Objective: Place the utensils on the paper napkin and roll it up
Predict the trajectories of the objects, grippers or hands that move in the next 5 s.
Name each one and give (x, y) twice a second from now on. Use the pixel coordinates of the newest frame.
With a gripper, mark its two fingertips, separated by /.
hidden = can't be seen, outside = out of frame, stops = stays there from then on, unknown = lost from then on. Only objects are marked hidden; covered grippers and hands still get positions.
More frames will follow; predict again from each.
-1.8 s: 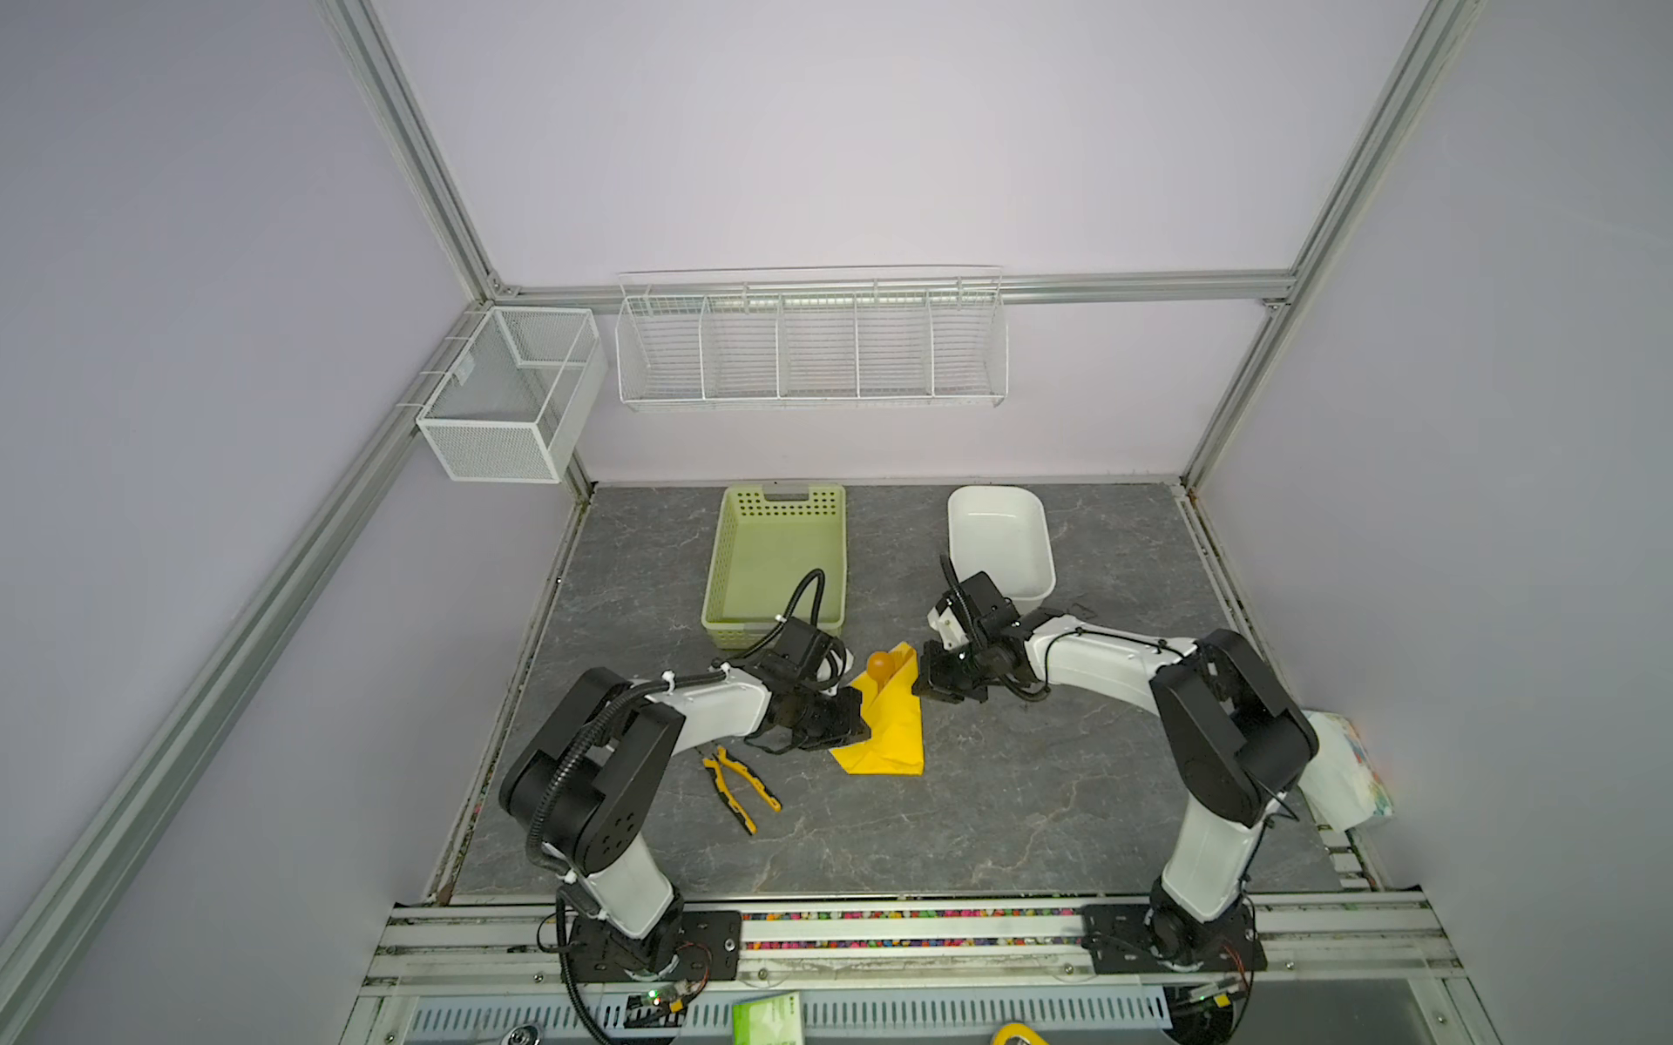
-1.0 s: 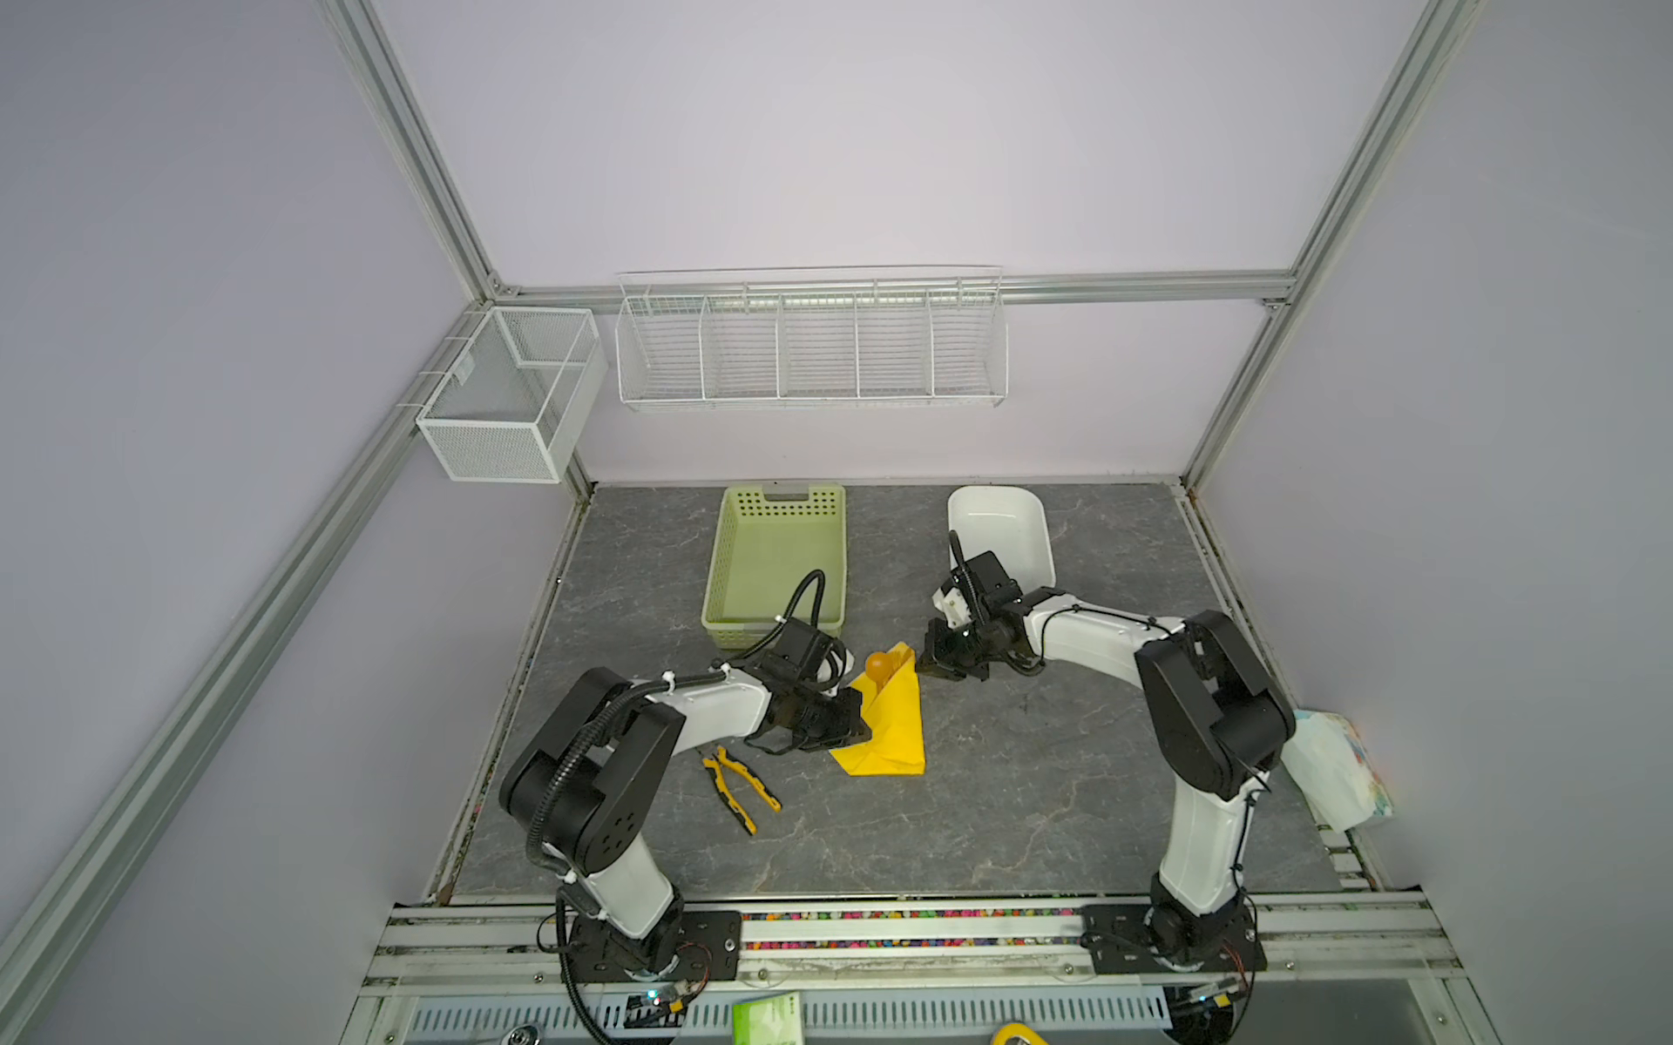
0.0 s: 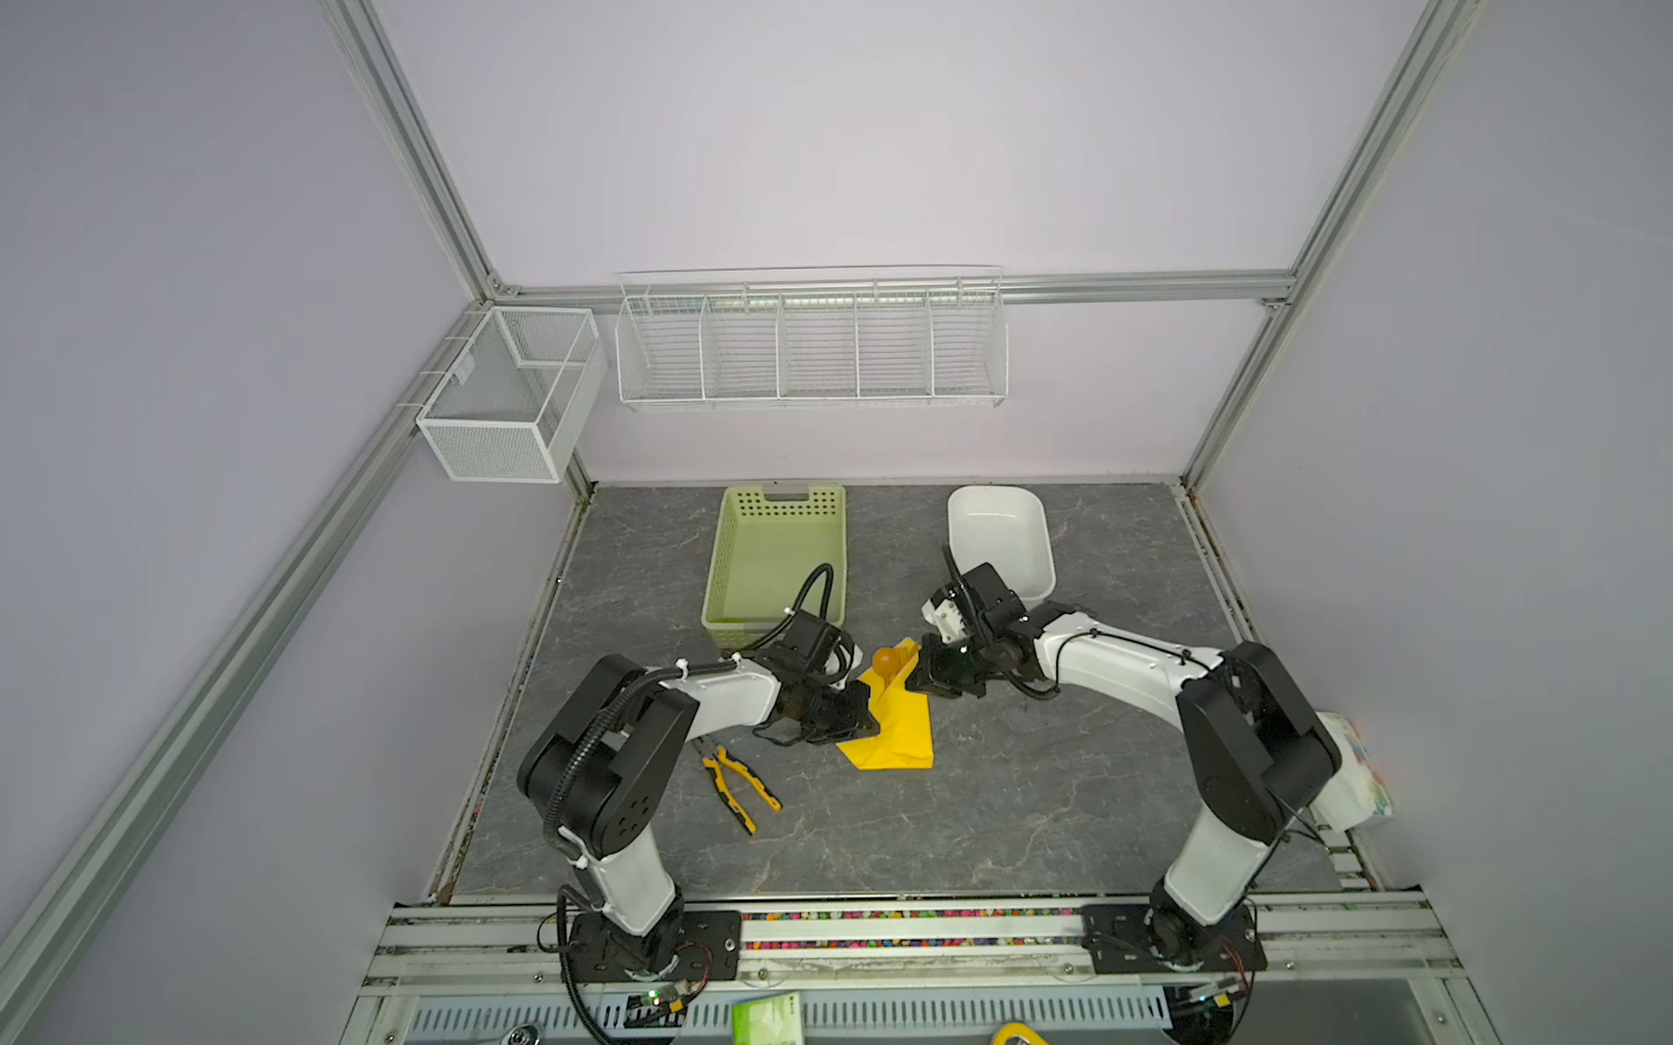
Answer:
robot's left gripper: (876, 732)/(877, 732) (876, 732)/(877, 732) (871, 729)/(871, 728) (815, 729)/(828, 721) (831, 730)/(845, 719) (842, 713)/(856, 702) (853, 736)/(870, 725) (847, 709)/(863, 702) (850, 705)/(852, 704) (874, 702)/(875, 702) (872, 721)/(873, 720)
robot's right gripper: (906, 686)/(907, 687) (881, 723)/(882, 724) stops

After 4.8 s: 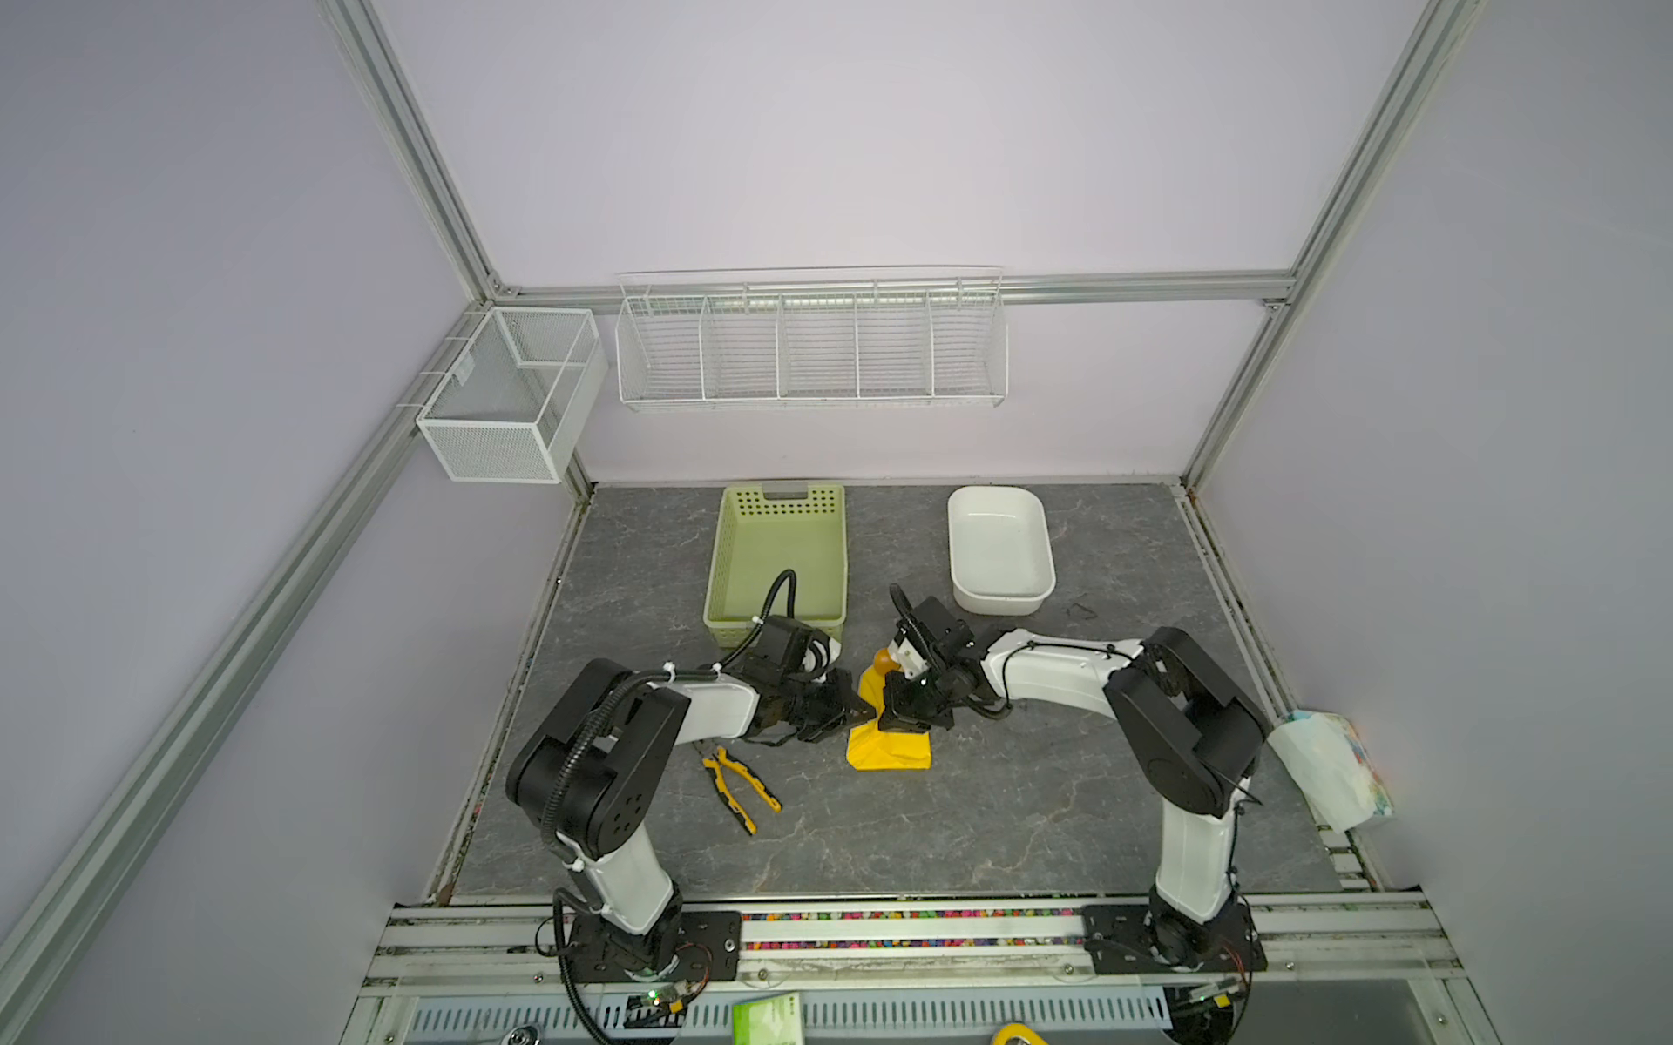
robot's left gripper: (873, 716)/(874, 716) (872, 721)/(873, 721) (873, 720)/(873, 720) (871, 720)/(871, 720) (885, 700)/(886, 700) (915, 708)/(916, 708) (933, 708)/(933, 708) (937, 705)/(937, 705) (928, 700)/(928, 700) stops
robot's right gripper: (879, 727)/(881, 728) (879, 723)/(882, 724) (906, 754)/(908, 755) stops

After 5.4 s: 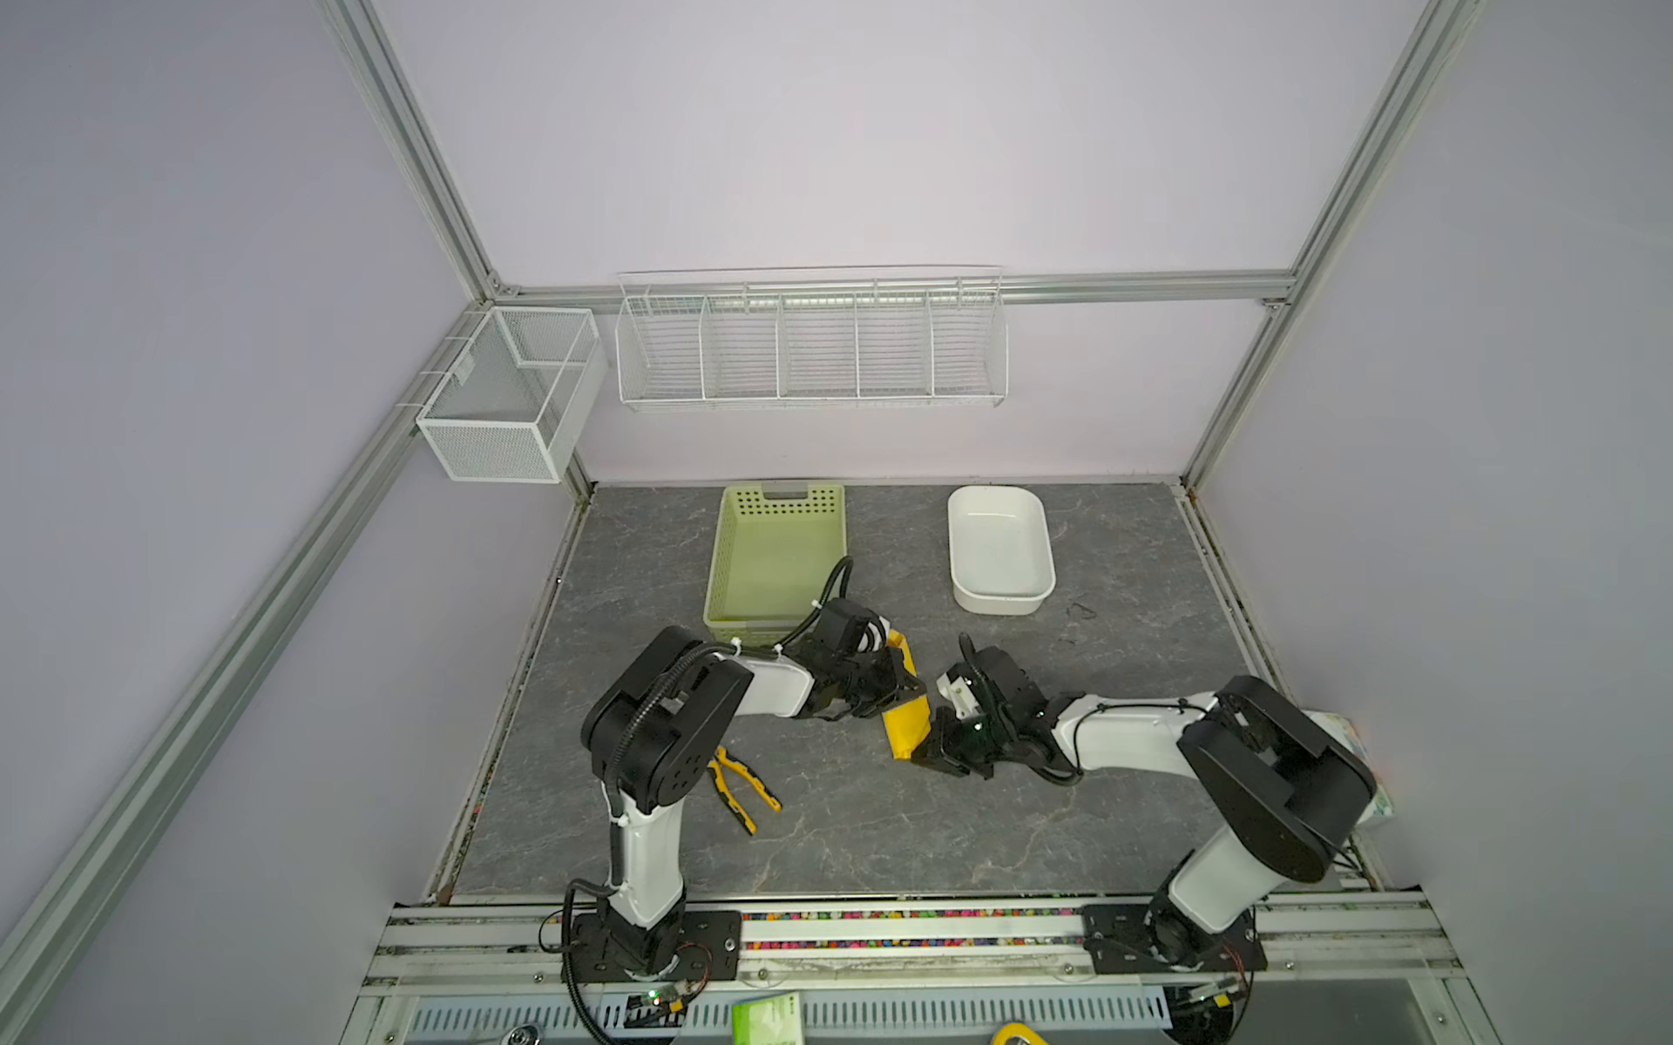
robot's left gripper: (924, 692)/(925, 692) (938, 684)/(939, 684) (945, 695)/(945, 694) (947, 695)/(947, 695) (946, 696)/(946, 696) (946, 696)/(947, 696) (946, 696)/(947, 696) (946, 696)/(947, 696) (944, 693)/(949, 691) (927, 662)/(938, 660) (912, 717)/(915, 716)

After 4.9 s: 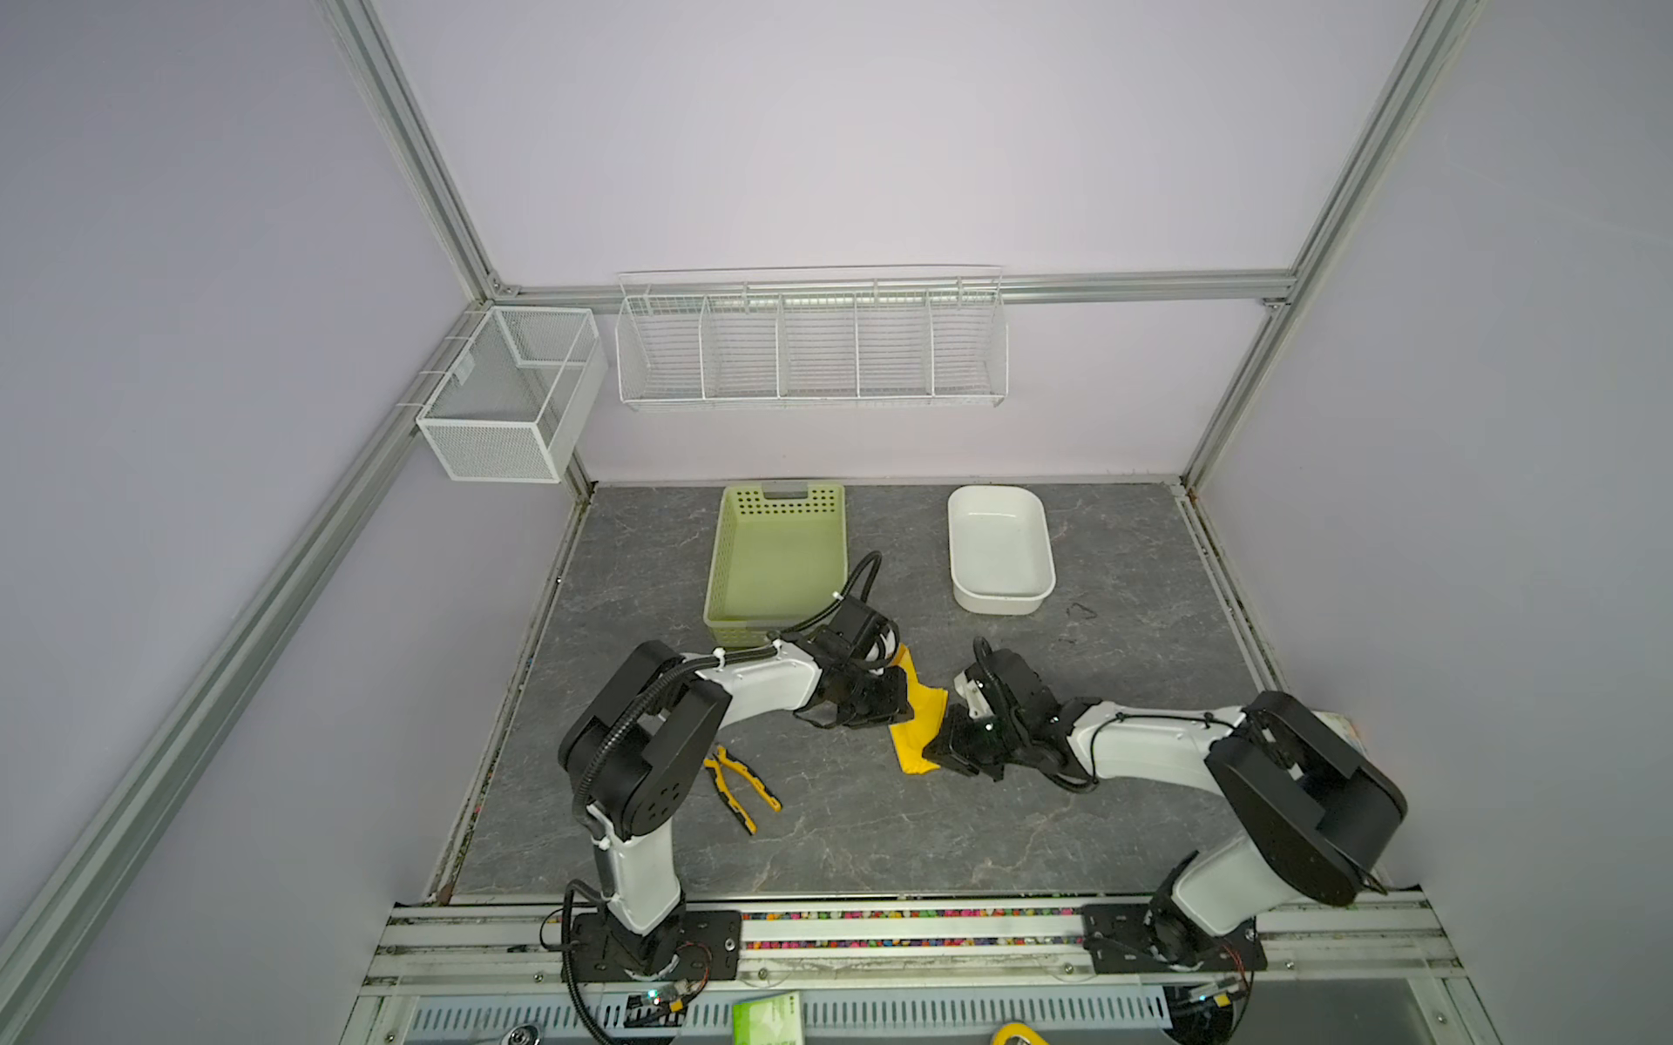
yellow paper napkin: (917, 711) (920, 711) (917, 710) (917, 708) (919, 701) (927, 668) (946, 588) (944, 543) (959, 554) (946, 559) (927, 572)
orange plastic spoon: hidden (915, 692) (915, 692) (915, 692) (917, 687) (925, 660) (940, 580) (936, 538) (954, 546) (941, 556) (921, 572)
robot's left gripper: (908, 718)/(912, 717) (915, 717)/(917, 717) (916, 717)/(917, 717) (916, 717)/(918, 716) (908, 711)/(912, 711) (859, 629)/(868, 628) (865, 586)/(878, 592) (911, 555)/(918, 585) (936, 558)/(943, 589) (938, 569)/(942, 606) (946, 578)/(944, 607)
robot's right gripper: (924, 756)/(925, 756) (941, 746)/(954, 751) (925, 715)/(939, 718) (926, 726)/(942, 729) (930, 726)/(932, 727) (938, 690)/(939, 690) (965, 621)/(967, 620) (962, 603)/(963, 602) (956, 614)/(957, 612) (966, 626)/(967, 624) (953, 628)/(953, 626)

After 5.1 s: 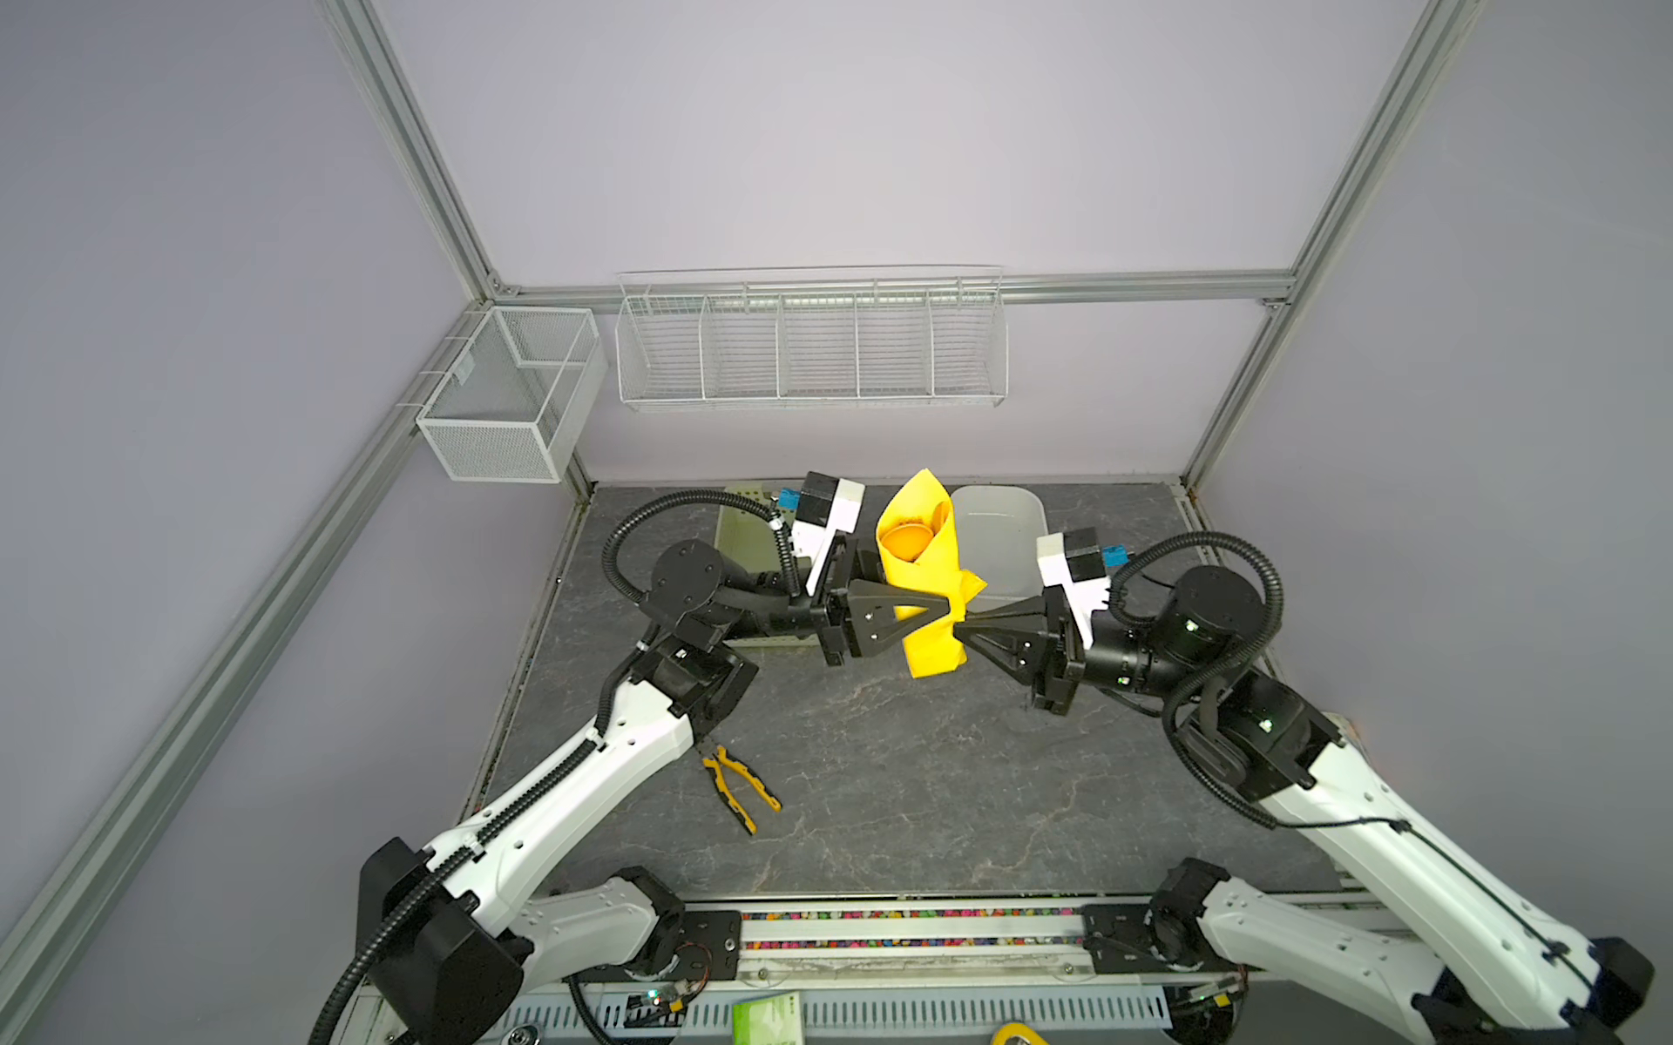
robot's right gripper: (952, 629)/(952, 627) (951, 635)/(952, 632) (974, 657)/(981, 610) (980, 626)/(982, 605) (1002, 608)/(1003, 606) (980, 597)/(981, 595) (1005, 614)/(1014, 589) (970, 644)/(973, 617) (962, 650)/(968, 621) (940, 656)/(943, 634) (934, 648)/(935, 643)

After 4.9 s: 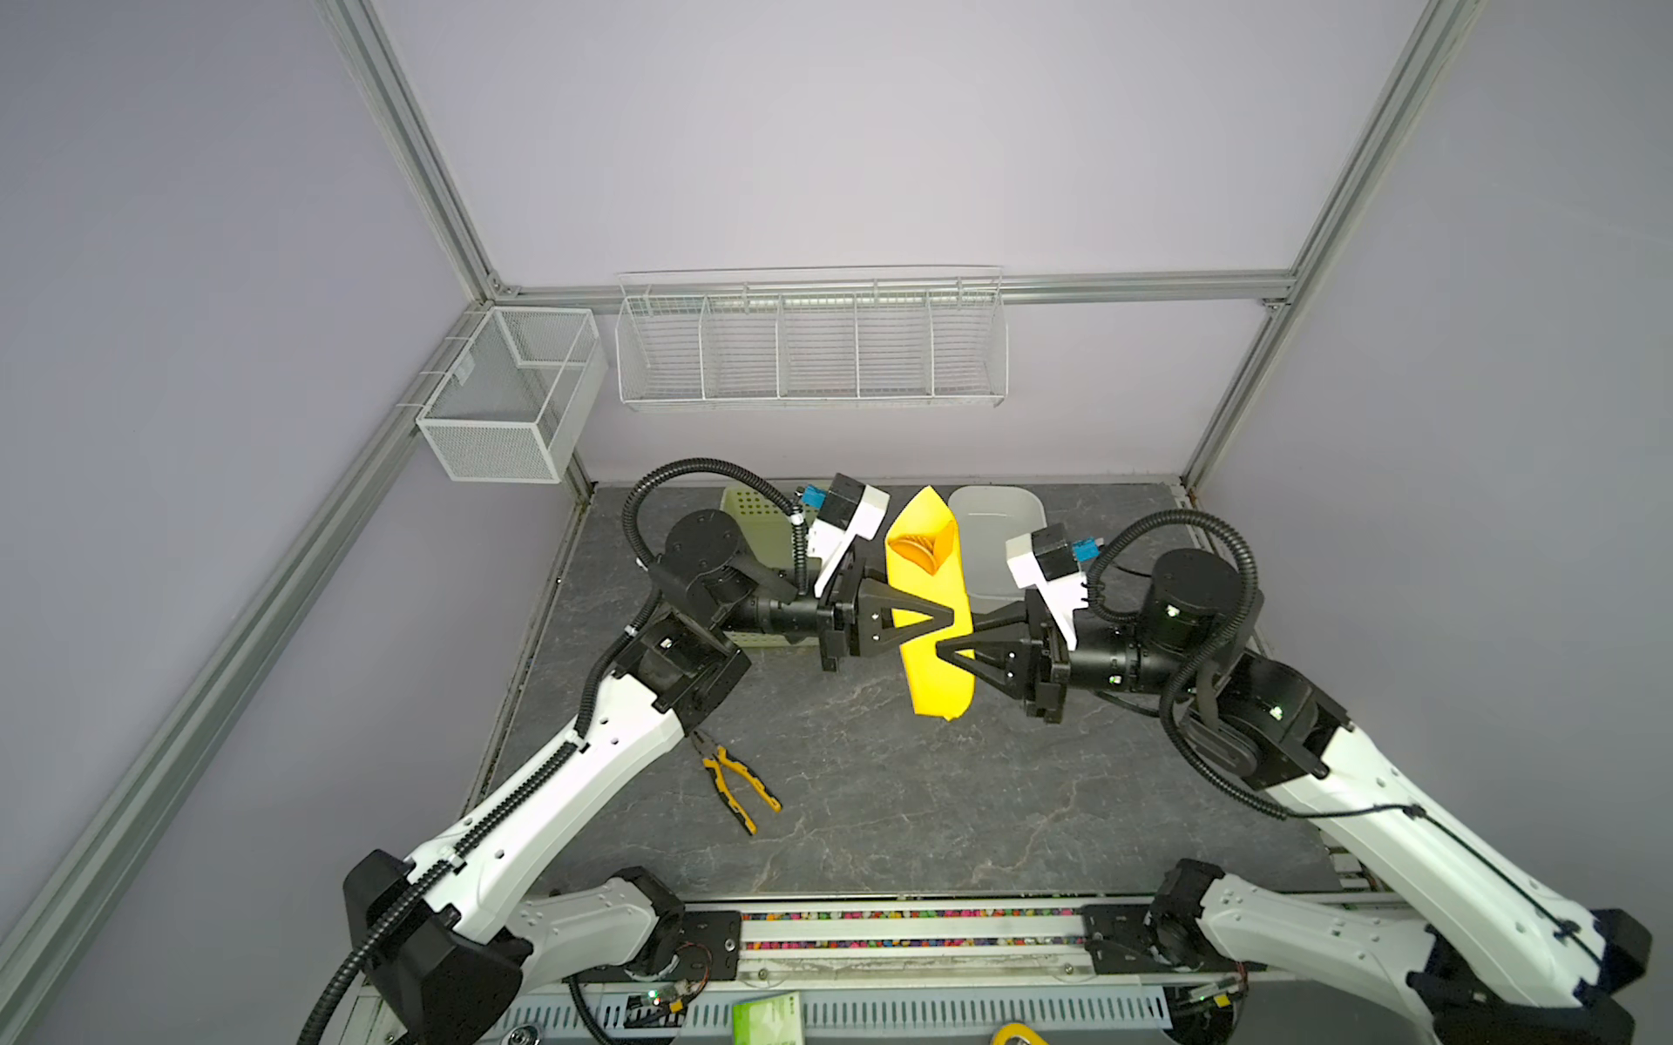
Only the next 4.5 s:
yellow paper napkin: (931, 603) (965, 585) (962, 583) (958, 585) (955, 583) (931, 562) stops
orange plastic spoon: (925, 596) (959, 580) (957, 575) (955, 577) (952, 575) (926, 552) stops
robot's left gripper: (950, 607)/(949, 616) (942, 596)/(940, 628) (950, 613)/(948, 628) (947, 622)/(947, 625) (942, 620)/(942, 623) (908, 588)/(909, 590) stops
robot's right gripper: (935, 648)/(935, 643) (961, 635)/(961, 629) (958, 631)/(958, 626) (956, 633)/(957, 626) (974, 648)/(981, 616) (985, 641)/(998, 613) (941, 627)/(951, 602) (936, 615)/(947, 591) (928, 616)/(934, 595) (924, 617)/(931, 591)

